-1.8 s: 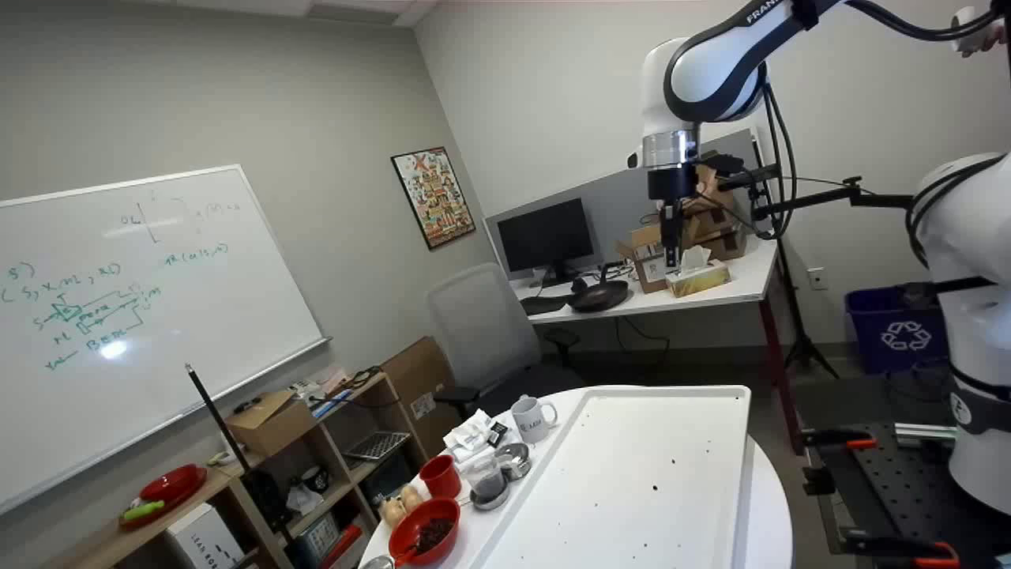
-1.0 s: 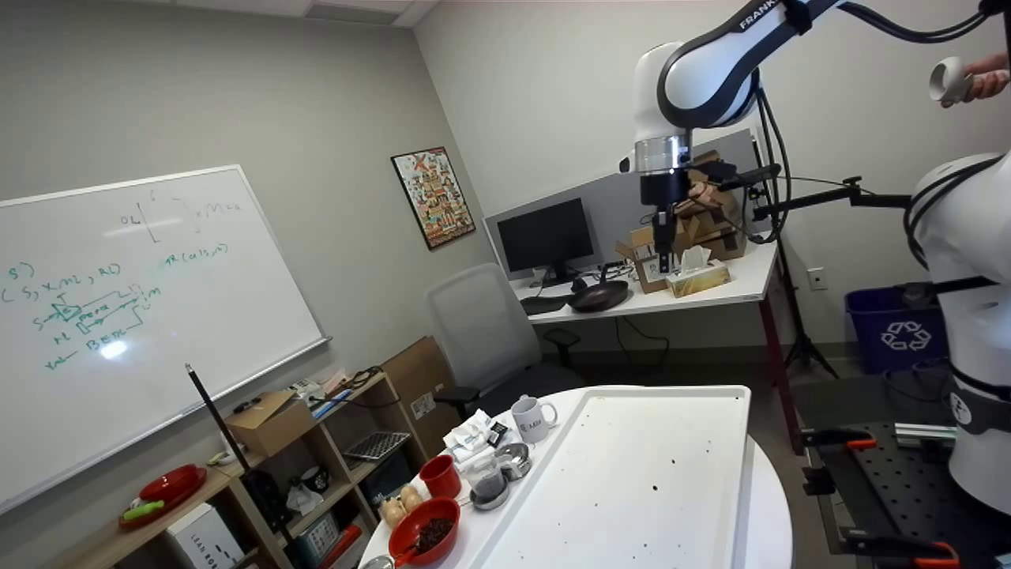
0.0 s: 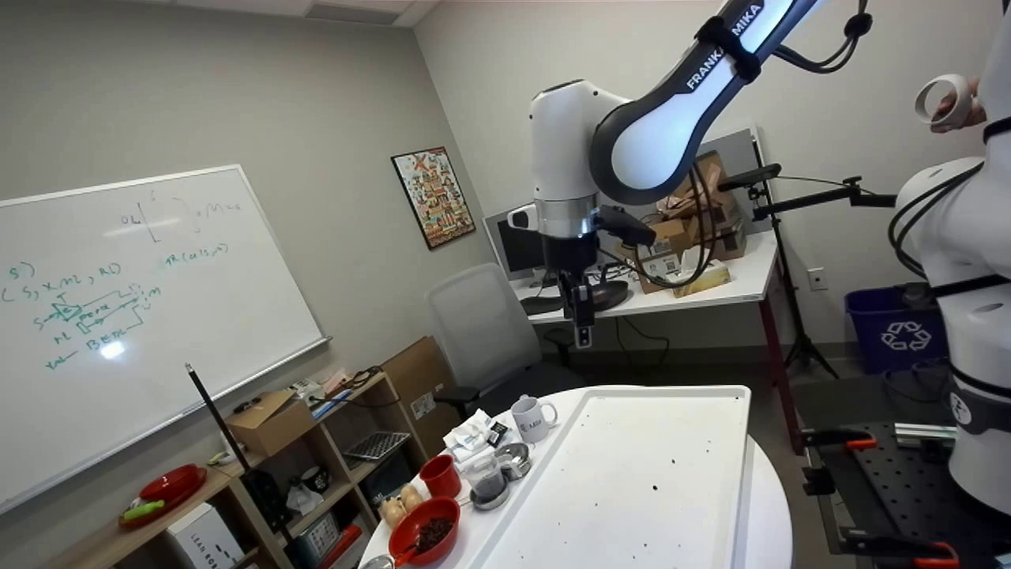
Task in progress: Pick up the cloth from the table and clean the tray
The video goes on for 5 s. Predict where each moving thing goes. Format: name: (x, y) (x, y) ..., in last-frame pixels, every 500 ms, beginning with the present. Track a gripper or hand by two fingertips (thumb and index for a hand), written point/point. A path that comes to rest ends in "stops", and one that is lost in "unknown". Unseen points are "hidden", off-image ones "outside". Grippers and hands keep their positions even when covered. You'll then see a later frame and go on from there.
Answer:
human hand: (945, 101)/(932, 128) outside outside outside outside outside outside outside (1005, 95)/(997, 112) outside outside
gripper: (568, 318)/(580, 345) (566, 318)/(578, 346) (562, 331)/(573, 359) (521, 381)/(533, 408) (486, 427)/(492, 457) (470, 489)/(475, 530) (475, 514)/(485, 560) (475, 547)/outside (470, 559)/outside outside outside

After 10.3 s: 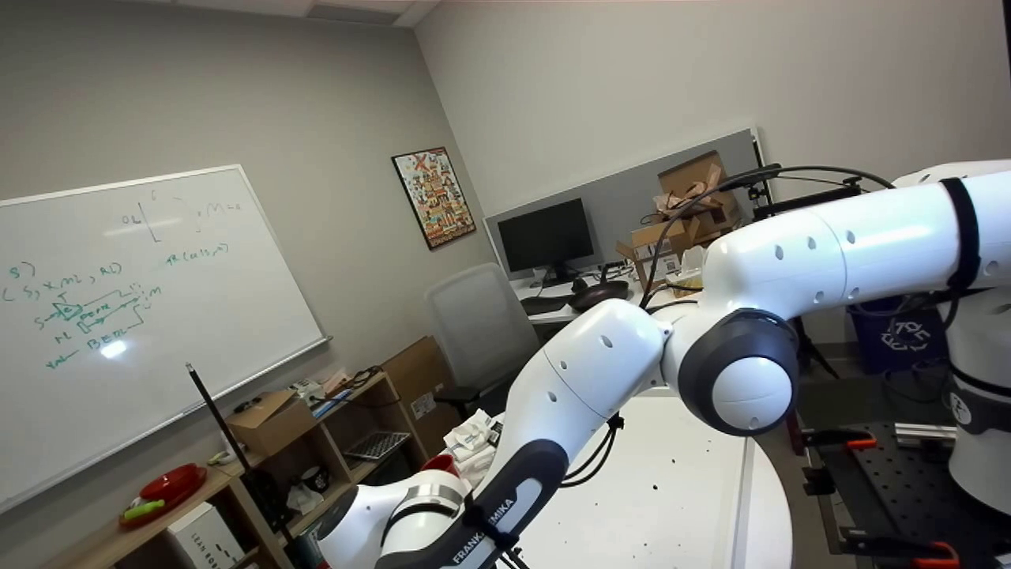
white cloth with red stripes: hidden hidden hidden hidden hidden (310, 549) (358, 541) (406, 536) (450, 534) (473, 531) (496, 529)
human hand: outside outside (995, 54)/(982, 76) (959, 18)/(940, 44) (946, 10)/(929, 35) (962, 16)/(946, 41) outside outside outside outside outside
gripper: outside outside outside outside (293, 566)/(293, 567) (314, 522)/(314, 523) (354, 504)/(354, 505) (404, 501)/(404, 501) (447, 493)/(446, 494) (486, 480)/(486, 481) (490, 480)/(490, 481)

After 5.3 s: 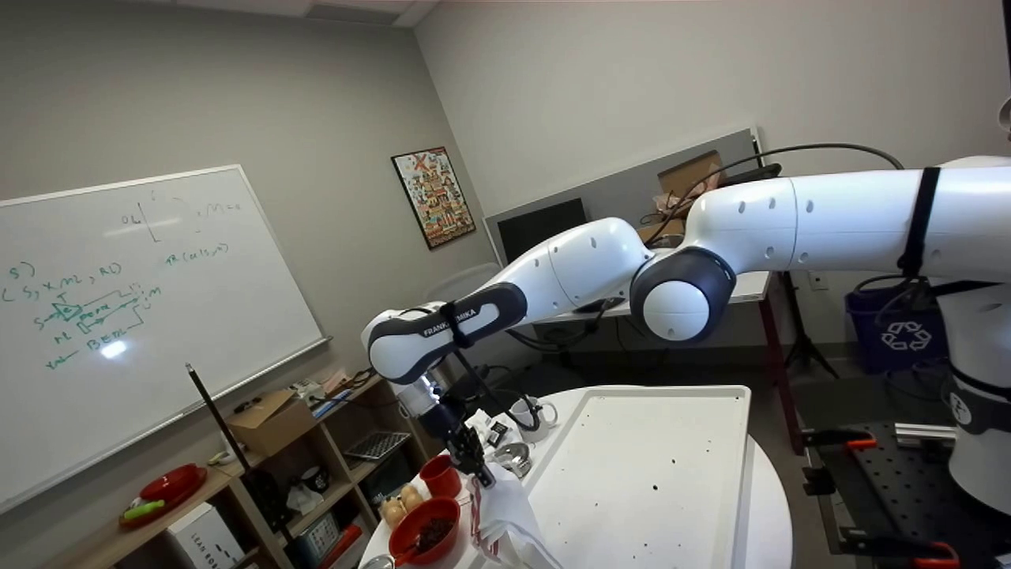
white cloth with red stripes: (509, 528) (540, 535) (549, 540) (554, 544) (553, 548) (564, 534) (584, 491) (562, 508) (540, 537) (537, 533) (550, 523)
gripper: (493, 482)/(493, 482) (528, 496)/(528, 497) (554, 495)/(554, 496) (557, 516)/(557, 517) (554, 534)/(555, 535) (570, 498)/(570, 499) (601, 451)/(601, 451) (577, 466)/(577, 467) (539, 519)/(539, 520) (536, 514)/(537, 515) (566, 483)/(566, 484)

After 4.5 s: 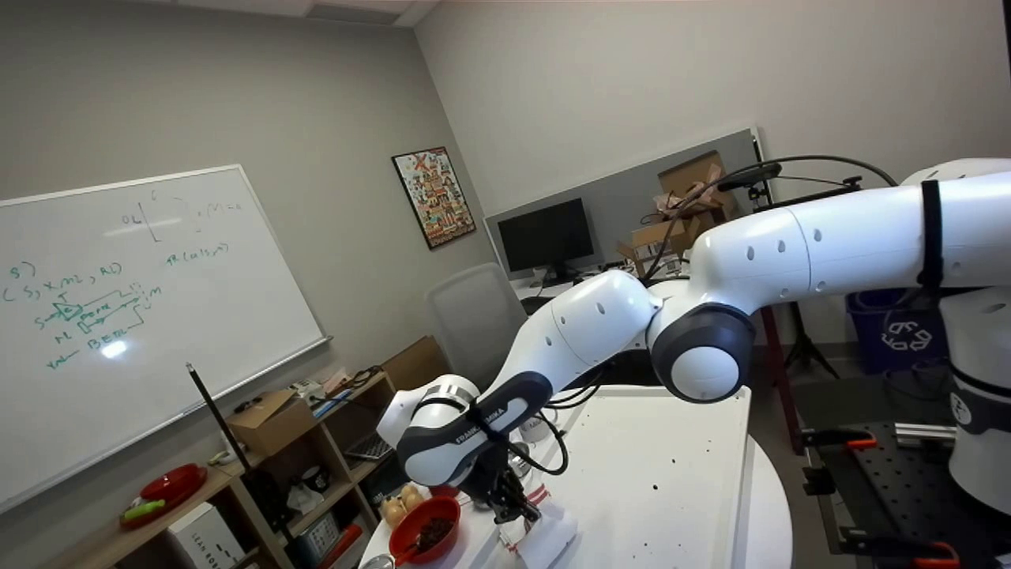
white cloth with red stripes: (537, 533) (551, 521) (577, 492) (567, 491) (562, 490) (566, 478) (577, 458) (585, 447) (586, 446) (590, 439) (596, 430)
gripper: (537, 512)/(538, 513) (568, 481)/(568, 482) (592, 458)/(591, 459) (572, 470)/(572, 470) (569, 470)/(569, 471) (576, 456)/(576, 456) (590, 439)/(589, 440) (600, 429)/(600, 430) (600, 429)/(599, 429) (602, 424)/(601, 424) (612, 413)/(611, 414)

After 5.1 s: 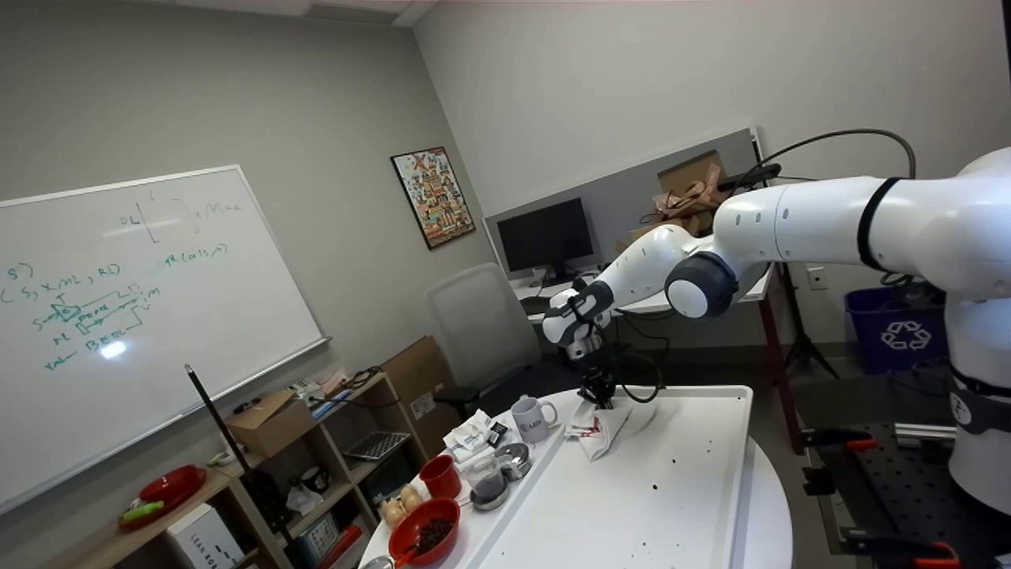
white cloth with red stripes: (597, 428) (593, 433) (593, 434) (594, 436) (593, 438) (591, 442) (591, 447) (594, 451) (603, 461) (617, 475) (639, 496)
gripper: (612, 414)/(611, 414) (606, 419)/(606, 419) (606, 419)/(606, 419) (606, 419)/(605, 419) (603, 421)/(603, 421) (597, 426)/(597, 427) (595, 432)/(595, 433) (598, 436)/(598, 436) (603, 440)/(603, 441) (612, 454)/(612, 454) (632, 477)/(632, 477)

